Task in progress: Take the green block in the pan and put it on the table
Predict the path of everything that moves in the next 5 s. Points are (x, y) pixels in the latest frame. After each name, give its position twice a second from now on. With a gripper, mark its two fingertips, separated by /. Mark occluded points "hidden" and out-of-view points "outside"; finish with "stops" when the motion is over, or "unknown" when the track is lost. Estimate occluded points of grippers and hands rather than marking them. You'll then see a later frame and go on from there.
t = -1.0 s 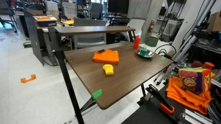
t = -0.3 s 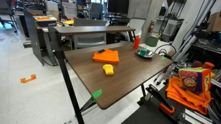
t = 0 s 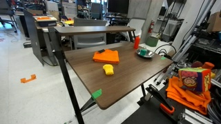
green cylindrical block: (143, 52) (143, 52) (143, 52) (143, 52) (143, 52) (143, 52) (143, 52) (144, 52) (144, 52) (144, 51) (141, 41)
gripper: outside outside outside (170, 14)/(158, 15) (157, 24)/(146, 26) (150, 36)/(140, 37) (148, 43)/(139, 45) (148, 47)/(140, 49) (149, 50)/(142, 52) (147, 52)/(143, 54) (145, 40)/(142, 41)

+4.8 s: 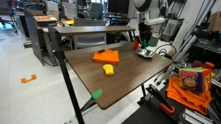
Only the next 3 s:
green cylindrical block: (144, 45) (136, 34) (132, 45) (137, 56) (140, 60) stops
gripper: (147, 47)/(143, 48) (139, 35)/(136, 36) (134, 46)/(132, 48) (139, 56)/(139, 59) (142, 58)/(142, 62) (141, 54)/(141, 61) (154, 37)/(150, 40)

